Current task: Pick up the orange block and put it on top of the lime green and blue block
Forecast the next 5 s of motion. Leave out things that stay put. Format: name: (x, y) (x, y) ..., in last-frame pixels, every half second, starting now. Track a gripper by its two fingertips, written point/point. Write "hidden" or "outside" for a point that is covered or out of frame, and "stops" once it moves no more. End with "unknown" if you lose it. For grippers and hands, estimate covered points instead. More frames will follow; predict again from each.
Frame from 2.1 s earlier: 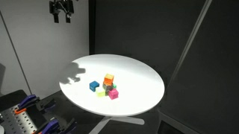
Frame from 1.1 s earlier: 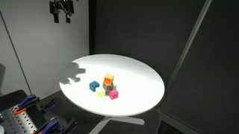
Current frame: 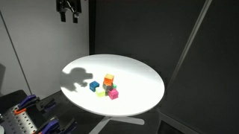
gripper: (75, 23)/(64, 22) (83, 27)/(71, 24) (90, 39)/(78, 34) (97, 52)/(85, 46) (102, 54)/(91, 48) (108, 55)/(97, 50) (110, 61)/(99, 56) (115, 65)/(104, 60) (115, 67)/(105, 62) stops

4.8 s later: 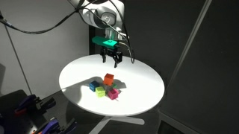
orange block: (109, 79) (109, 79) (109, 79) (109, 79) (109, 79) (109, 79) (108, 79) (108, 79) (106, 74) (104, 70) (101, 66)
gripper: (115, 67)/(105, 63) (115, 67)/(104, 62) (115, 69)/(105, 64) (116, 74)/(105, 69) (114, 77)/(104, 73) (115, 79)/(103, 74) (113, 80)/(104, 77) (112, 79)/(106, 77) (111, 74)/(105, 72) (109, 68)/(103, 66) (104, 67)/(99, 64)

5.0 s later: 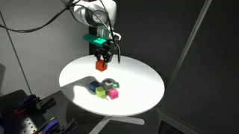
orange block: (101, 66) (100, 68) (98, 71) (97, 74) (97, 76) (97, 79) (96, 81) (96, 82) stops
gripper: (104, 67)/(99, 64) (101, 68)/(96, 65) (100, 71)/(95, 69) (100, 75)/(95, 72) (99, 78)/(95, 75) (99, 81)/(94, 78) (99, 82)/(94, 80) (99, 83)/(94, 80) (99, 83)/(94, 81) (101, 83)/(93, 79) (102, 82)/(93, 77)

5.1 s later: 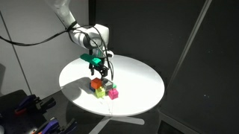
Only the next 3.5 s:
gripper: (102, 80)/(93, 76) (102, 70)/(93, 66) (101, 60)/(91, 55) (95, 54)/(85, 49) (87, 49)/(75, 44) (83, 44)/(71, 39) (80, 44)/(68, 38) (79, 44)/(67, 38)

